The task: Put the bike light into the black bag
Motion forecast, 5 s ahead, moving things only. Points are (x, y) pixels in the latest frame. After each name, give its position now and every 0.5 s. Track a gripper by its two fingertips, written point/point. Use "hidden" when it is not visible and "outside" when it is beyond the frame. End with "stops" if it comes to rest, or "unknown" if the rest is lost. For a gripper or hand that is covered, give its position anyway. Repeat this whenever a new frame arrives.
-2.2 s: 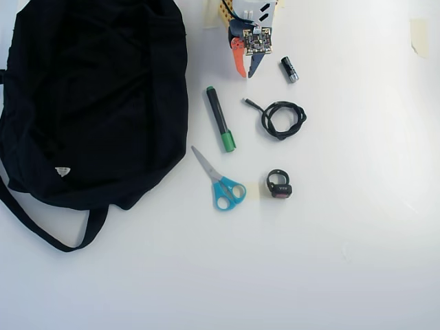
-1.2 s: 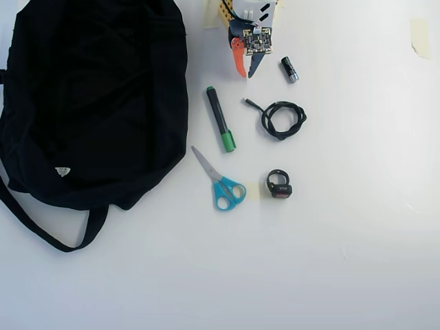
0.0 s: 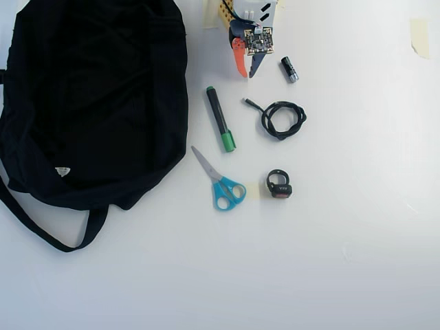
gripper: (250, 75)/(250, 75) (261, 90)/(261, 90) (277, 124)/(277, 124) (298, 202)/(298, 202) (305, 217)/(304, 217) (299, 209)/(298, 209) (292, 147)/(292, 148) (291, 117)/(291, 117) (286, 130)/(286, 130) (286, 148)/(283, 157) (294, 173)/(289, 186)

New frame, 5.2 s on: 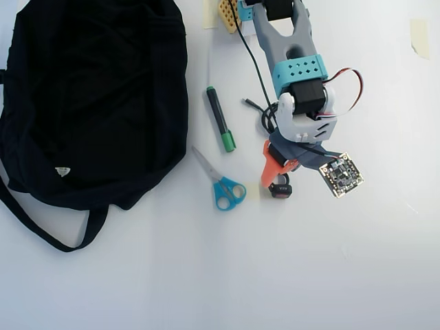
black bike light with strap: (279, 184) (279, 184) (279, 184) (279, 184) (279, 184) (281, 184) (284, 184) (286, 184) (293, 171) (298, 161) (293, 111)
gripper: (294, 176)/(287, 192) (296, 175)/(289, 192) (289, 177)/(282, 193) (282, 180)/(275, 196) (281, 187)/(275, 202) (280, 188)/(274, 203) (280, 187)/(279, 191) (280, 187)/(280, 188) (287, 176)/(287, 177) (290, 166)/(290, 167) (285, 123)/(285, 123)

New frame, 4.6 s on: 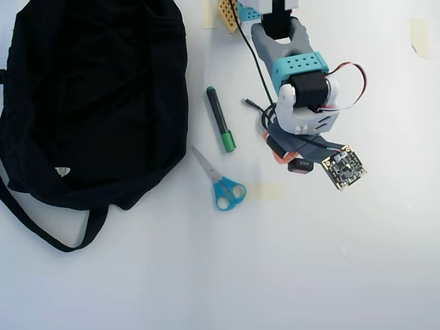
black bike light with strap: (298, 159) (291, 99) (261, 63) (190, 63) (125, 59) (91, 62) (84, 68) stops
gripper: (290, 164)/(290, 164) (282, 110)/(282, 111) (254, 71)/(253, 72) (187, 71)/(186, 71) (107, 66)/(106, 65) (89, 56)/(76, 48) (128, 75)/(96, 64) (272, 81)/(272, 81) (271, 72)/(271, 72) (253, 76)/(253, 76) (251, 75)/(251, 75)

